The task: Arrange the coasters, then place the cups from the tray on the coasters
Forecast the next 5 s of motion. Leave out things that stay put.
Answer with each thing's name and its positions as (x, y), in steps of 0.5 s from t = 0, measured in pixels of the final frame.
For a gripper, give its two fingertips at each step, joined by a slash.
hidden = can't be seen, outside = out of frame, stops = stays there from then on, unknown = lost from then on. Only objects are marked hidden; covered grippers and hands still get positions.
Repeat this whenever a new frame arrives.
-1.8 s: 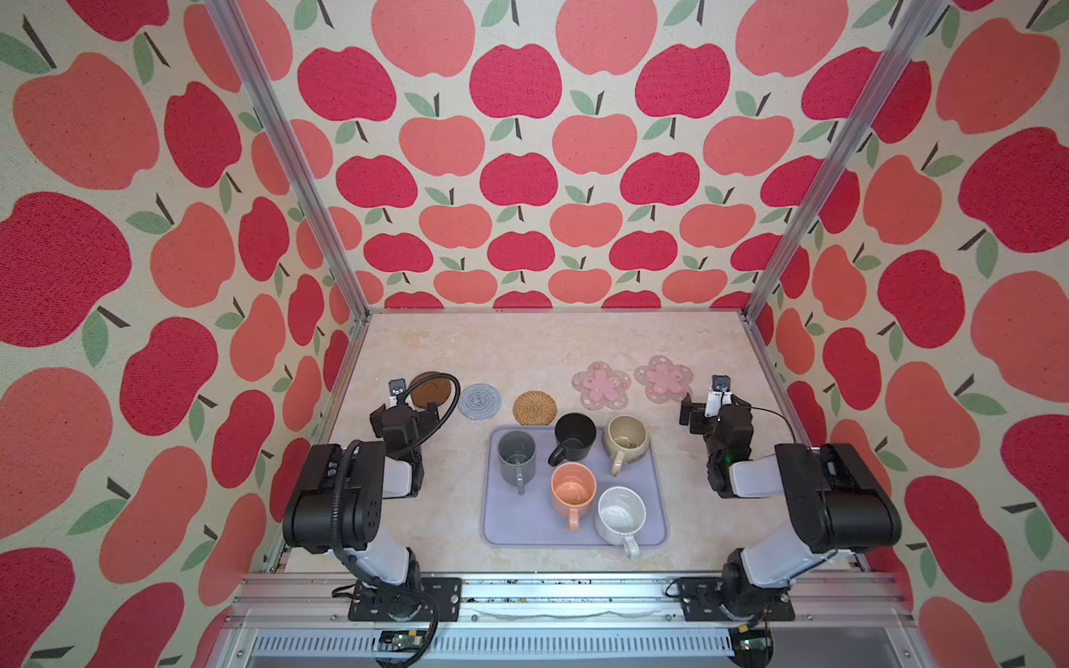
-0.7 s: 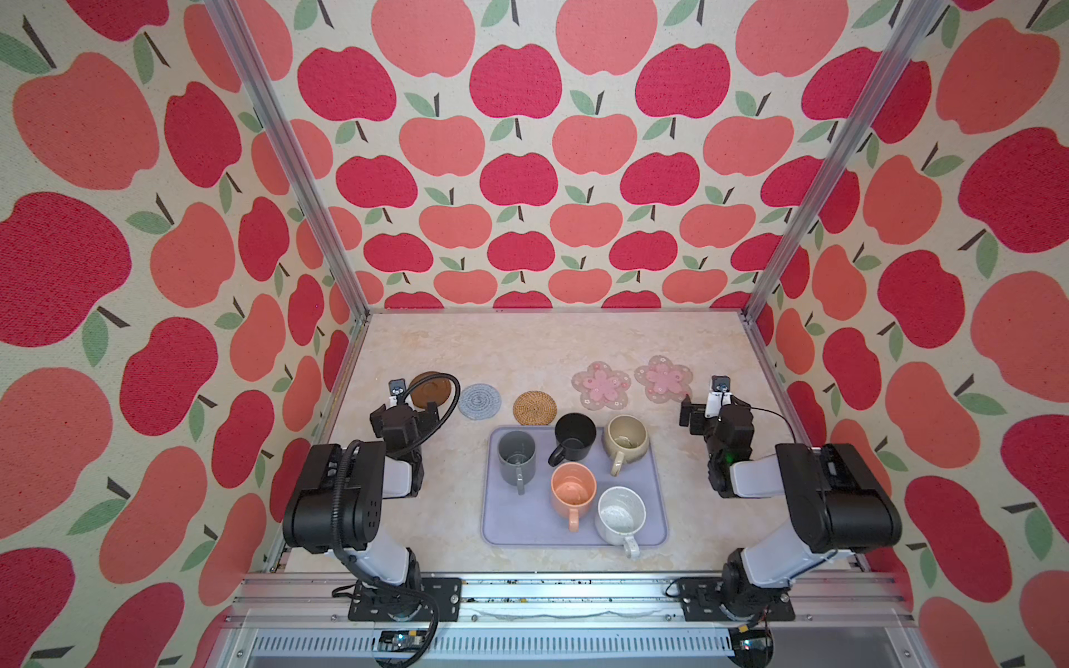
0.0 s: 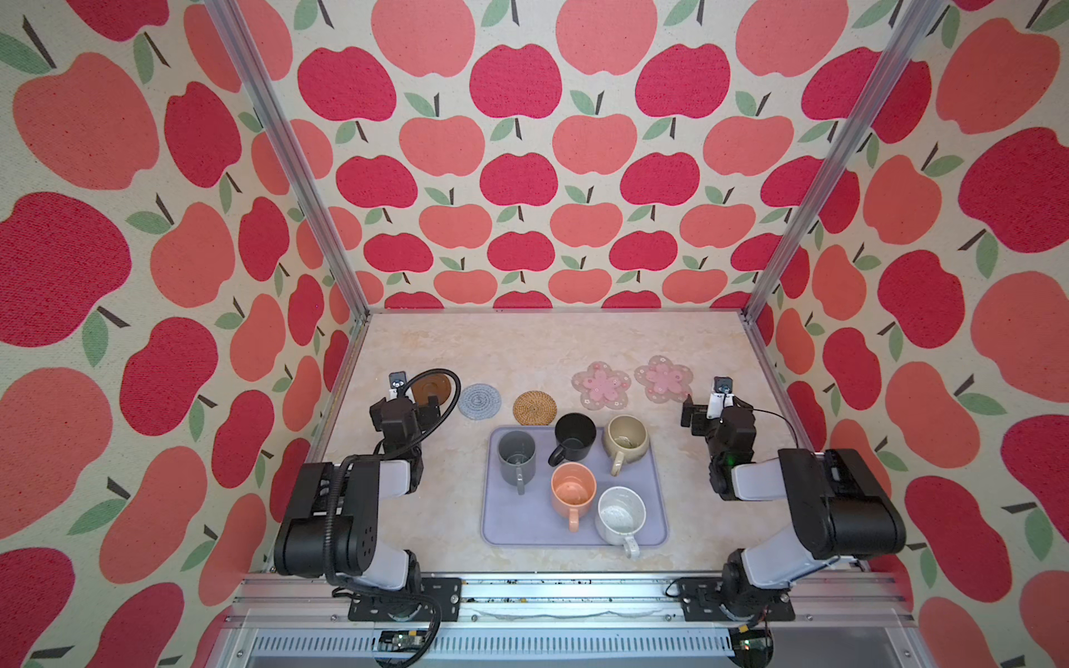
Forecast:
woven tan coaster: (534, 407) (534, 407) (534, 407) (534, 407) (534, 407) (534, 407) (534, 407) (540, 397) (545, 367) (545, 349) (544, 346)
robot's left gripper: (386, 400)/(427, 393) (379, 365)/(421, 357) (392, 362)/(433, 352) (426, 360)/(465, 353) (469, 369)/(497, 366) (520, 383)/(531, 382) (533, 403)/(538, 403) (538, 392)/(542, 392) (542, 363)/(547, 362) (541, 345)/(547, 342) (544, 338)/(549, 335)
robot's right gripper: (689, 397)/(731, 399) (692, 371)/(737, 371) (685, 355)/(730, 351) (649, 357)/(687, 352) (602, 366)/(627, 358) (602, 374)/(627, 368) (608, 382)/(633, 375) (613, 386)/(640, 380) (616, 389)/(642, 384) stops

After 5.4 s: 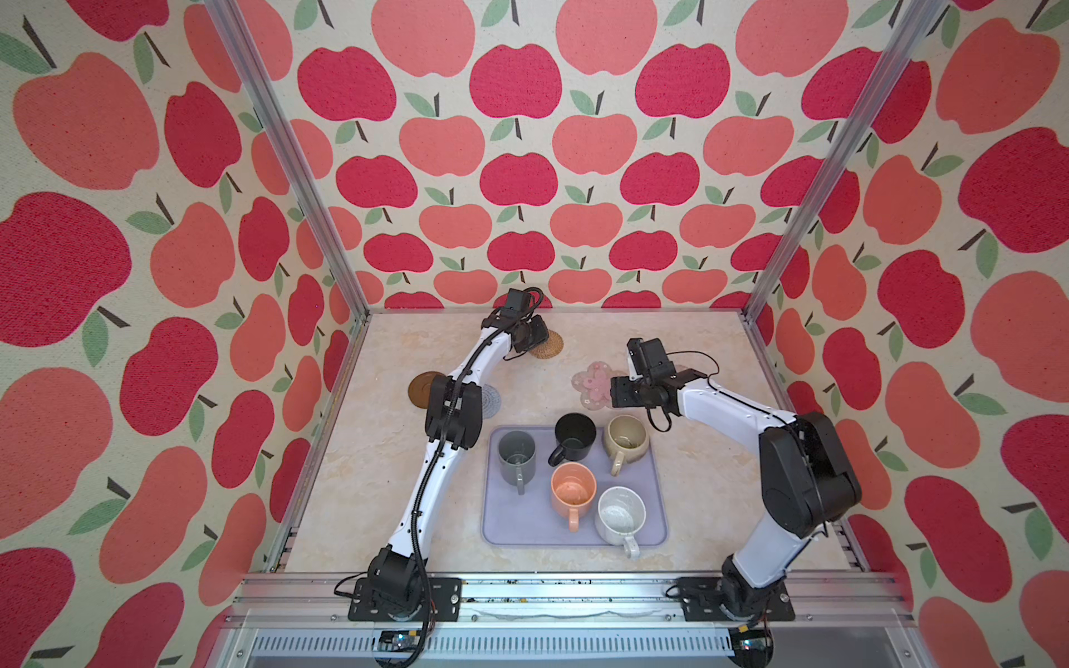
pink flower coaster: (601, 386) (601, 386) (601, 386) (601, 386) (601, 386) (601, 386) (601, 386) (599, 386) (590, 386) (572, 386) (556, 387)
robot's left gripper: (542, 338)/(548, 335) (532, 321)/(541, 317) (491, 375)/(503, 372) (481, 403)/(491, 400) (493, 401)/(503, 397) (528, 386)/(539, 382) (551, 381)/(562, 376) (557, 387)/(568, 382) (559, 393)/(569, 386) (552, 397)/(561, 390) (539, 398)/(547, 390)
robot's right gripper: (611, 393)/(637, 392) (611, 393)/(636, 392) (610, 392)/(635, 392) (607, 392)/(632, 391) (610, 390)/(634, 389) (621, 388)/(645, 388) (616, 390)/(639, 392) (610, 383)/(631, 387) (595, 384)/(616, 386) (577, 386)/(599, 387) (559, 384)/(580, 386)

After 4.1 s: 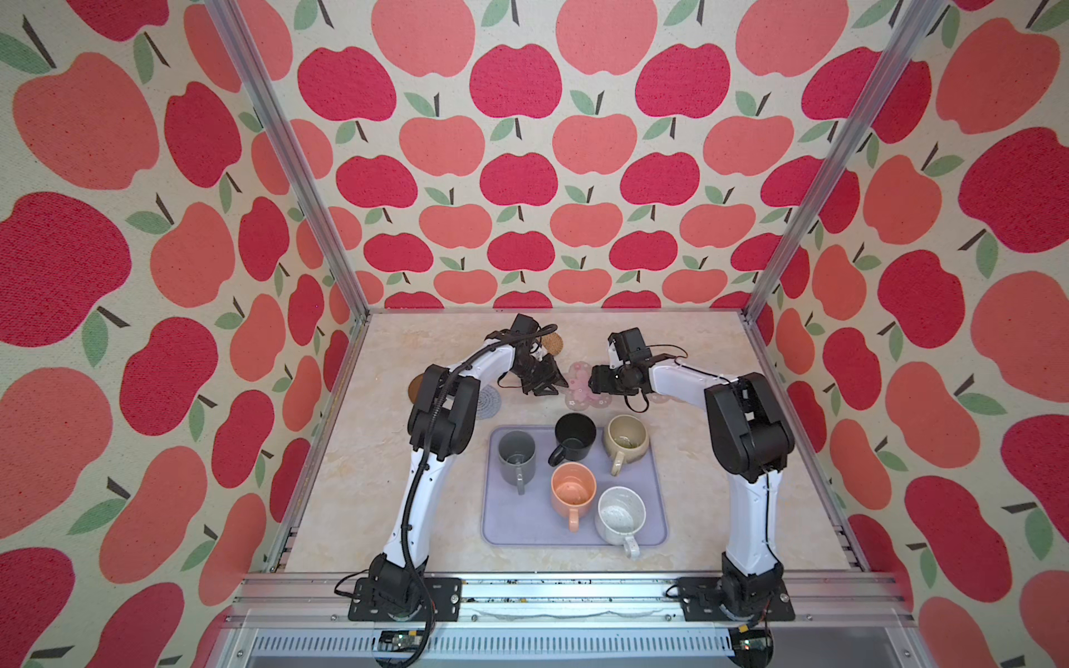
pink flower coaster: (585, 386) (568, 386) (552, 387) (536, 387) (524, 384) (511, 375) (499, 368) (490, 360) (486, 353) stops
robot's left gripper: (559, 393)/(568, 386) (548, 398)/(557, 390) (536, 398)/(544, 390) (518, 404)/(526, 395) (507, 401)/(515, 392) (495, 389)/(503, 380) (479, 384)/(487, 374) (469, 372)/(476, 362) (462, 359)/(469, 349) stops
robot's right gripper: (589, 384)/(610, 386) (574, 386)/(595, 387) (556, 384)/(577, 385) (536, 387)/(557, 387) (525, 382)/(545, 383) (516, 375)/(535, 377) (501, 366)/(519, 370) (494, 358)/(510, 364) (491, 348)/(504, 356) stops

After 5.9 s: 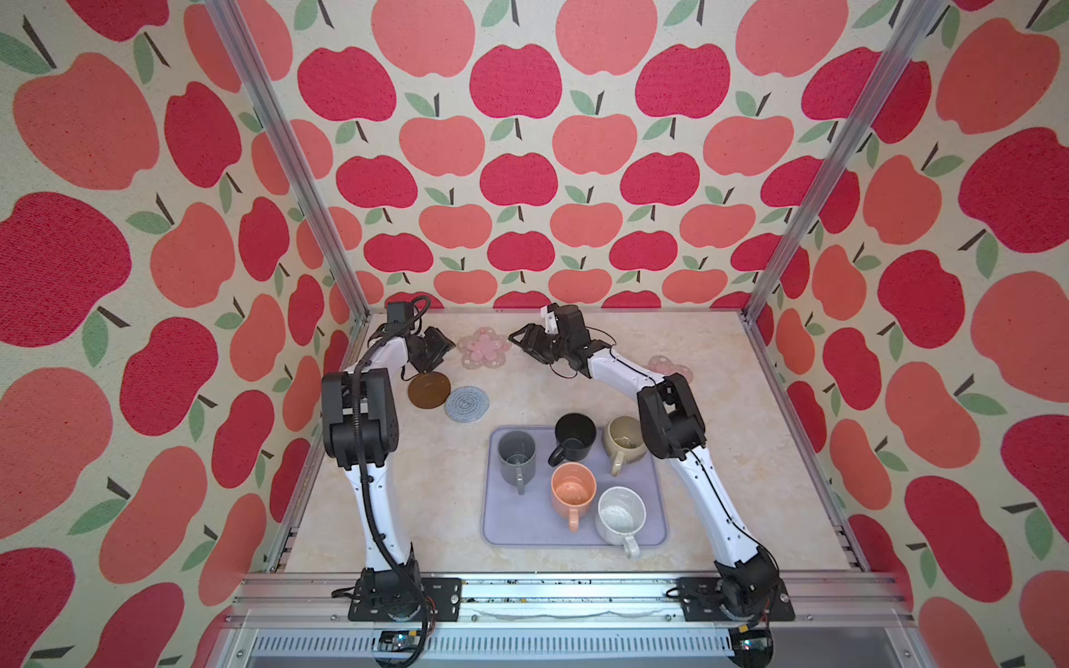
pink flower coaster: (663, 379) (663, 379) (663, 379) (663, 379) (663, 379) (662, 379) (661, 379) (647, 379) (634, 378) (621, 374) (614, 364)
robot's left gripper: (443, 359)/(455, 345) (463, 350)/(478, 339) (461, 360)/(478, 349) (520, 347)/(539, 340) (579, 363)/(596, 355) (597, 365)/(611, 355) (599, 369)/(612, 358) (599, 372)/(611, 361) (598, 380)/(610, 369) (597, 380)/(609, 369) (588, 368)/(599, 356)
robot's right gripper: (509, 337)/(522, 347) (542, 331)/(557, 339) (622, 360)/(642, 369) (674, 368)/(698, 381) (698, 384)/(721, 400) (689, 376)/(709, 392) (671, 365)/(690, 378) (652, 367)/(671, 378) (635, 371)/(654, 382) (626, 367)/(645, 379) (618, 354)/(635, 367)

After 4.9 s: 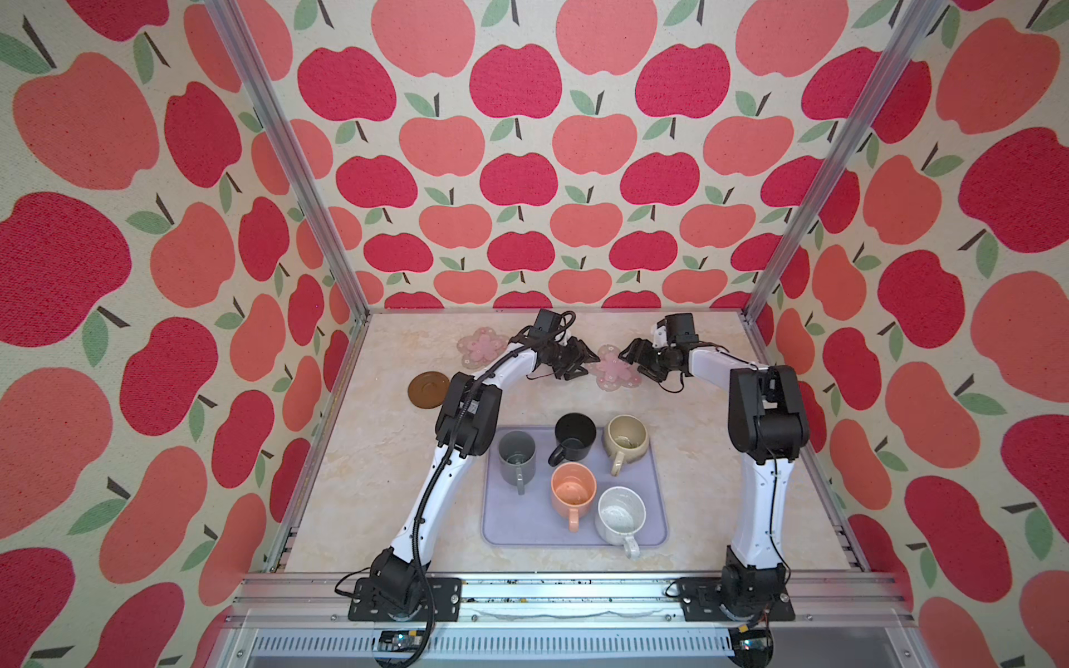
pink flower coaster: (615, 367) (610, 352) stops
round blue-gray coaster: hidden hidden hidden hidden hidden hidden hidden (466, 403) (470, 402) (485, 395) (515, 391)
robot's left gripper: (589, 372)/(601, 360) (586, 359)/(596, 347) (584, 349)/(593, 337) (585, 346)/(593, 334) (585, 347)/(594, 335) (579, 328)/(591, 315) (505, 353)/(520, 341) (467, 400)/(475, 394) (465, 411)/(467, 409) (484, 401)/(486, 400) (514, 395)/(517, 393)
robot's right gripper: (619, 356)/(636, 369) (614, 343)/(631, 356) (612, 336)/(628, 349) (612, 333)/(628, 346) (613, 333)/(628, 346) (615, 338)/(631, 351) (632, 337)/(649, 350) (629, 363)/(650, 373) (634, 364)/(657, 373) stops

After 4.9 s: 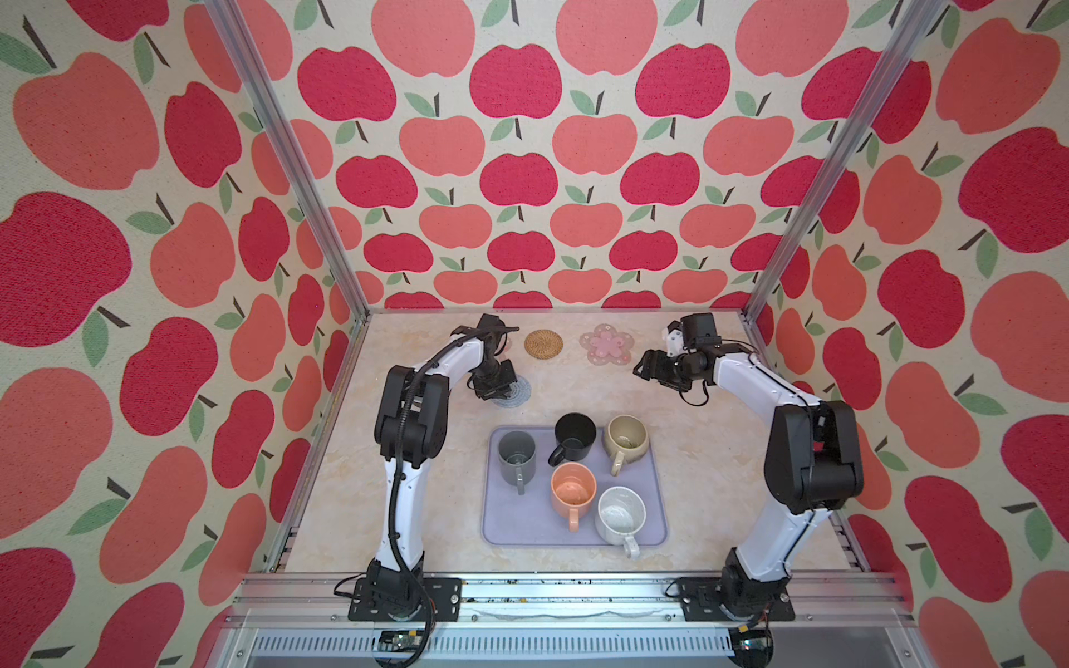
round blue-gray coaster: (509, 391) (530, 390) (548, 389) (552, 389) (556, 389) (560, 389) (573, 392) stops
robot's left gripper: (507, 397)/(510, 396) (543, 395)/(546, 394) (564, 395)/(568, 394) (536, 382)/(539, 381) (534, 389)/(537, 388) (541, 393)/(544, 392) (561, 397)/(564, 396) (560, 395)/(569, 392) (512, 369)/(523, 361) (442, 392)/(453, 383) (424, 391)/(430, 388)
robot's right gripper: (634, 371)/(657, 380) (618, 374)/(641, 381) (606, 374)/(629, 381) (603, 374)/(625, 380) stops

